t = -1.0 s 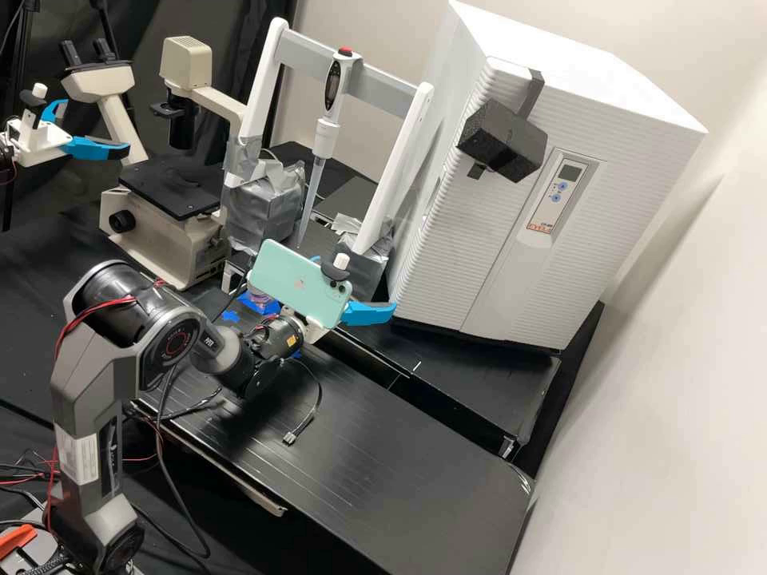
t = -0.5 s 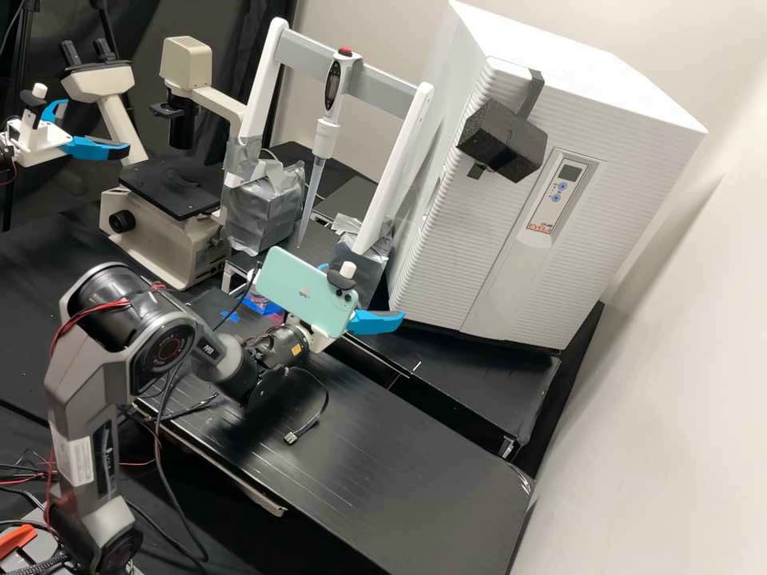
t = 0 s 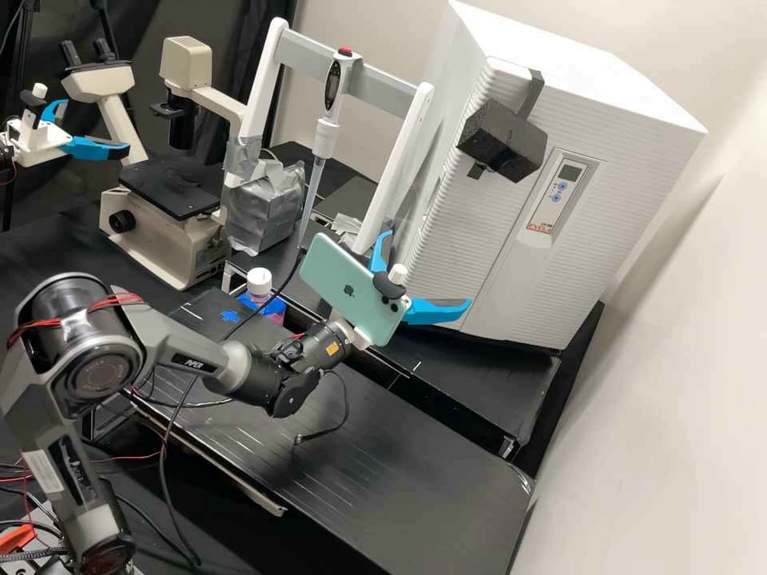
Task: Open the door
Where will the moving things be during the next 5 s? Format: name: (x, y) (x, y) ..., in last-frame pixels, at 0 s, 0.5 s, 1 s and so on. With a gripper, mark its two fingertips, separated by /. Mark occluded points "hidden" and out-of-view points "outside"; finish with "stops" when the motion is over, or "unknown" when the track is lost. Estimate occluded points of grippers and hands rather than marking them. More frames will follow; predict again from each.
white incubator door: (539, 213) (539, 213) (539, 213) (539, 213) (539, 213) (539, 213) (539, 213) (539, 213) (544, 218) (551, 225) (567, 241)
right gripper: (392, 231)/(471, 301) (417, 206)/(498, 275) (418, 191)/(499, 258) (423, 189)/(497, 250) (431, 191)/(496, 243) (437, 192)/(489, 233) (442, 193)/(481, 224) (445, 195)/(477, 220) (449, 205)/(478, 227) (453, 222)/(482, 242) (481, 264)/(499, 283)

